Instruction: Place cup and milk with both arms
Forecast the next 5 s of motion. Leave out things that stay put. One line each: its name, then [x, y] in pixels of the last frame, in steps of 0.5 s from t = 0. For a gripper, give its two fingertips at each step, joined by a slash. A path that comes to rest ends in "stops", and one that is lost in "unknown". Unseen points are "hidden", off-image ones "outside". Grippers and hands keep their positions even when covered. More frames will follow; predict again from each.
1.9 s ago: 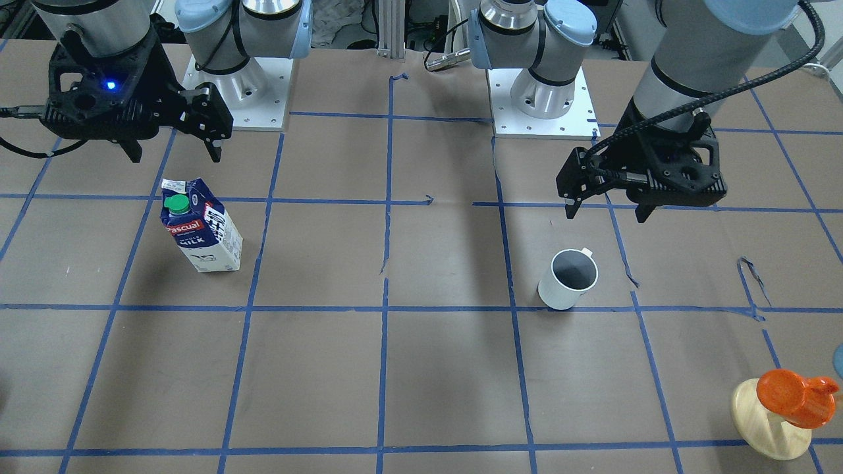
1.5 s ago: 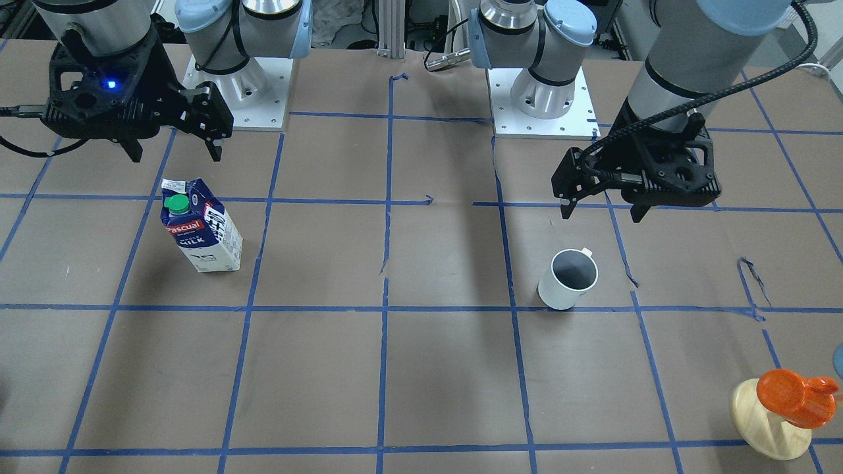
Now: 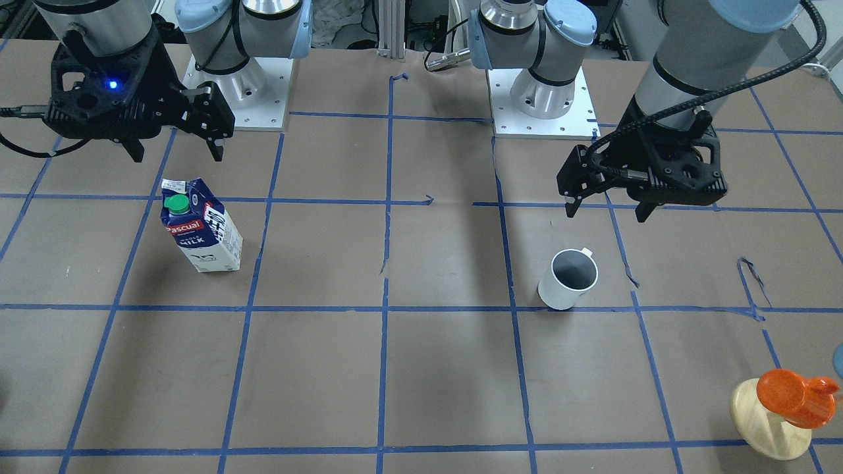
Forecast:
white cup: [568, 279] [568, 279] [568, 279] [568, 279] [568, 279] [568, 279] [565, 281] [562, 284] [551, 286] [482, 284] [412, 283]
robot's left gripper: [637, 216]/[572, 213] [638, 218]/[573, 213] [637, 218]/[572, 213] [664, 228]/[603, 224] [673, 257]/[622, 255] [638, 276]/[591, 274] [612, 277]/[570, 275] [591, 282]/[582, 281] [554, 297]/[551, 298] [467, 299]/[465, 299] [420, 271]/[418, 271]

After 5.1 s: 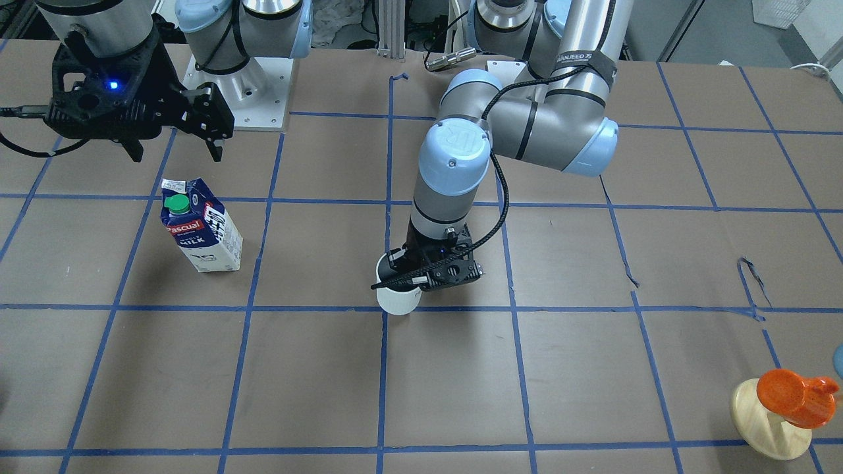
white cup: [398, 283] [398, 272] [398, 262] stops
blue and white milk carton: [202, 228] [202, 228] [202, 228] [202, 228] [202, 228] [202, 228] [202, 228] [199, 231] [240, 237] [301, 242] [340, 247]
robot's left gripper: [419, 266]/[417, 266] [418, 255]/[416, 256] [440, 253]/[406, 259] [534, 234]/[475, 235] [623, 202]/[558, 199] [632, 195]/[565, 193] stops
robot's right gripper: [211, 155]/[137, 155] [214, 156]/[140, 157] [209, 162]/[135, 162] [194, 169]/[124, 174] [183, 193]/[121, 203] [201, 211]/[144, 220] [200, 211]/[162, 217] [192, 212]/[169, 216] [220, 237]/[197, 237] [324, 230]/[304, 229] [345, 226]/[325, 226]

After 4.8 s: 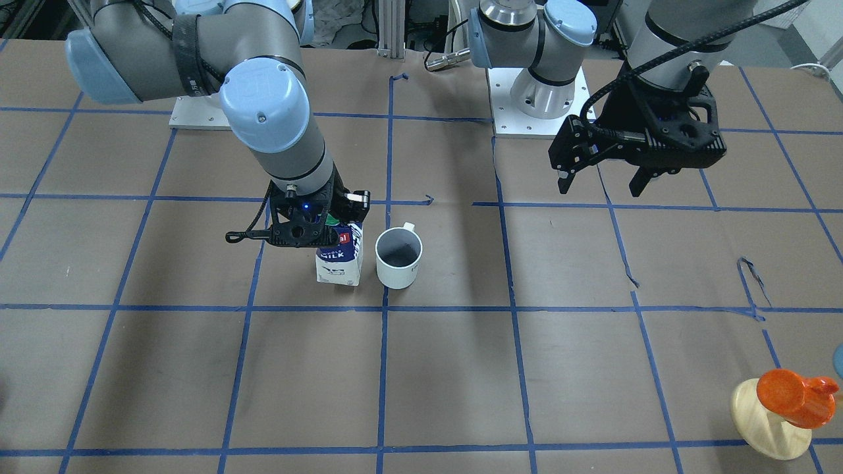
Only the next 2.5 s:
robot's right gripper: [343, 225]/[323, 225] [346, 233]/[326, 233] [354, 234]/[304, 233] [306, 192]/[238, 186] [236, 161]/[162, 148] [211, 163]/[134, 155]

